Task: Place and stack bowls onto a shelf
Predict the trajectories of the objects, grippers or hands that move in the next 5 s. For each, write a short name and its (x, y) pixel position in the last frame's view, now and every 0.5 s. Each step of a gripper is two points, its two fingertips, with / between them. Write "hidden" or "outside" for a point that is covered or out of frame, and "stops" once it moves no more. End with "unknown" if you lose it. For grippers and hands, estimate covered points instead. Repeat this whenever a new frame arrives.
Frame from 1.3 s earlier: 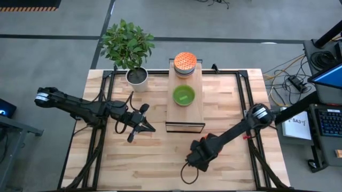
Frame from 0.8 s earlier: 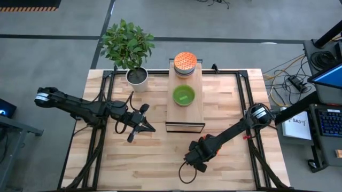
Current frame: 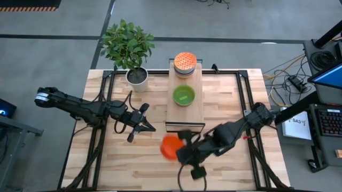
orange bowl: (172, 147) (181, 97) (184, 90) (184, 94) stops
robot's left gripper: (156, 131)/(156, 131) (156, 131)/(156, 131) (156, 131)/(156, 131) (150, 130)/(150, 130) (142, 129)/(142, 129) (137, 128)/(137, 128) (129, 117)/(129, 117) (131, 114)/(131, 114) (134, 118)/(134, 118) stops
robot's right gripper: (179, 160)/(179, 160) (184, 102)/(184, 102) (184, 99)/(184, 98) (178, 99)/(178, 94) (173, 99)/(173, 99) (182, 109)/(182, 109) (198, 113)/(198, 113) (209, 110)/(209, 110) (214, 116)/(214, 116) stops

